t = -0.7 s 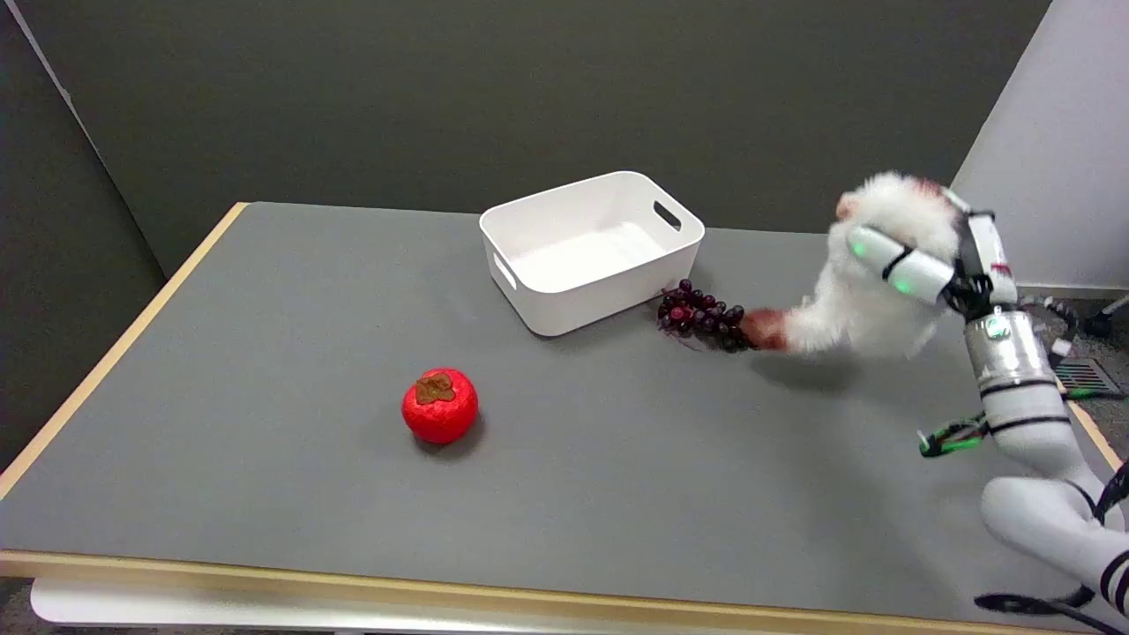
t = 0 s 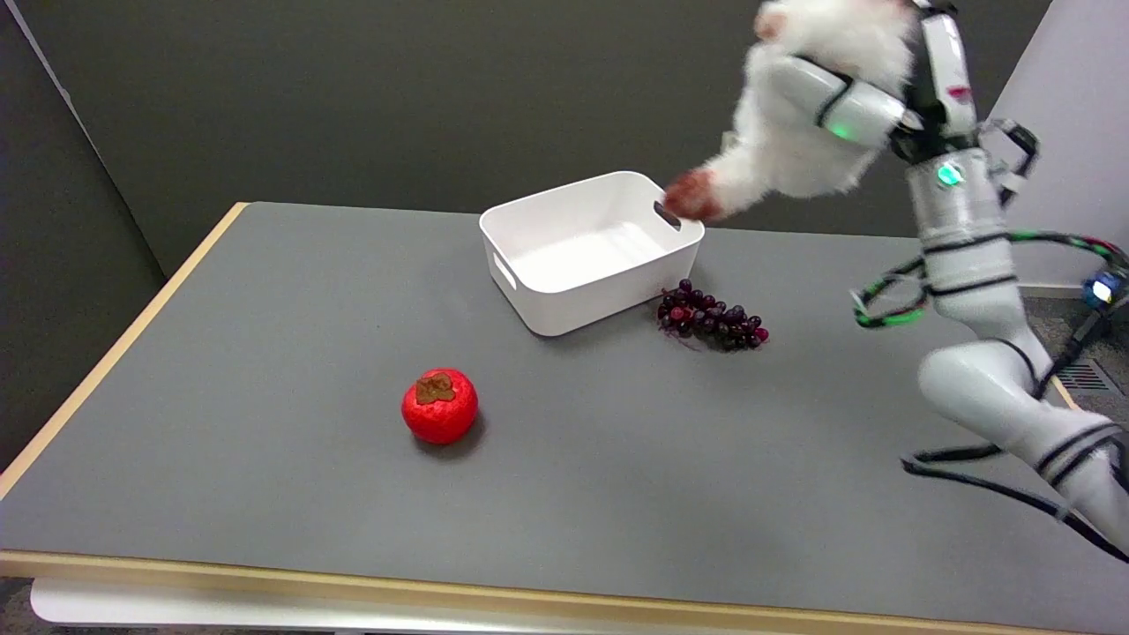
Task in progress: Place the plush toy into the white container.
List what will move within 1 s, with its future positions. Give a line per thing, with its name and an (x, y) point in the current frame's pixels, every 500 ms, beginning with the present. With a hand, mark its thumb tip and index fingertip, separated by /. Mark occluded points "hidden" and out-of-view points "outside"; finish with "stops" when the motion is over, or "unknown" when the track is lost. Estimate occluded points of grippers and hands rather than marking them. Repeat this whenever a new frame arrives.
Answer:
white and brown plush toy: (804, 102) (670, 117) (591, 163)
five-fingered robot hand: (774, 71)/(850, 2) (627, 89)/(677, 17) (543, 129)/(584, 65)

